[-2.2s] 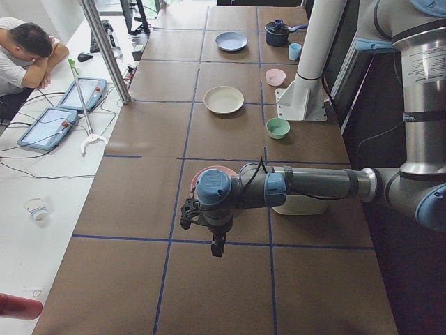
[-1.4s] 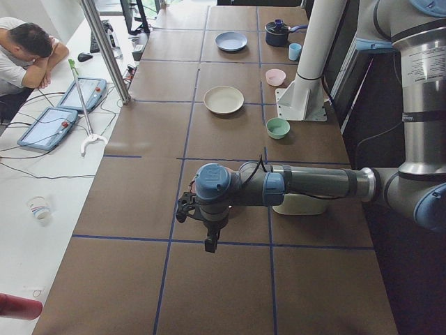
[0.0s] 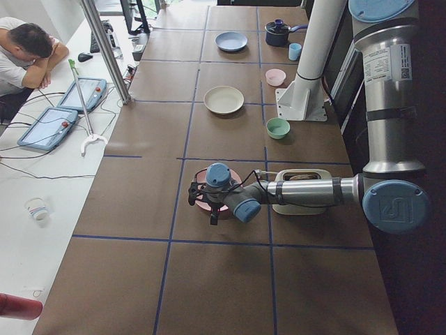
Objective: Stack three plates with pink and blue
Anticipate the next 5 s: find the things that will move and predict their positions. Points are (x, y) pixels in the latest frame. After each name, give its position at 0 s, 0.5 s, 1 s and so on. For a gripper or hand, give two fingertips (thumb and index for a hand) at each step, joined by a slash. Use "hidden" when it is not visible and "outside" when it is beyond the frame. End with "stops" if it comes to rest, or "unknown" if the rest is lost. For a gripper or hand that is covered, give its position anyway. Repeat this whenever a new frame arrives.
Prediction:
pink plate: (216, 188) (219, 186) (222, 183) (223, 157) (224, 126) (224, 102) stops
left gripper: (213, 225)/(214, 221) (215, 219)/(216, 216) (218, 214)/(218, 211) (219, 184)/(219, 181) (220, 146)/(220, 144) (222, 118)/(222, 116) (228, 114)/(228, 112) (220, 122)/(221, 119) (204, 157)/(202, 155) (202, 199)/(199, 196) (222, 241)/(222, 238)

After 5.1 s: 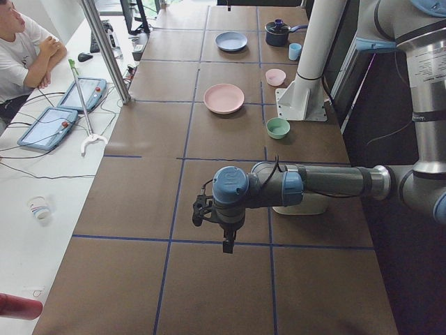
blue plate: (231, 41) (231, 41) (231, 41) (231, 42) (227, 44) (219, 47) (219, 60) (222, 77) (224, 92) (224, 98) (224, 98)
right gripper: (229, 11)/(229, 9) (230, 21)/(230, 19) (230, 31)/(230, 29) (230, 36)/(231, 33) (228, 37)/(228, 35) (221, 40)/(222, 38) (222, 52)/(223, 50) (225, 68)/(226, 66) (228, 80)/(228, 78) (226, 81)/(226, 78) (217, 60)/(218, 57)
human hand on the right: (44, 40)/(52, 37) (37, 31)/(42, 27) (29, 22)/(32, 16) (21, 18)/(21, 11) (22, 23)/(23, 17) (39, 35)/(46, 32) (42, 41)/(51, 39) (41, 45)/(48, 44) (39, 49)/(47, 48) stops

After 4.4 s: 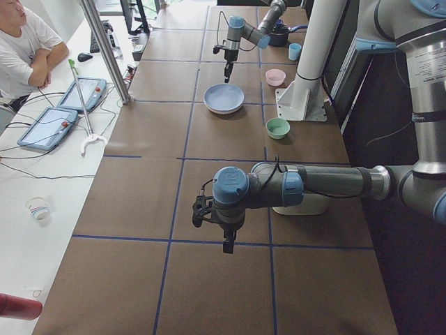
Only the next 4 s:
right gripper: (226, 83)/(227, 80) (218, 62)/(219, 60) (210, 41)/(210, 39) (206, 31)/(206, 29) outside outside outside outside outside

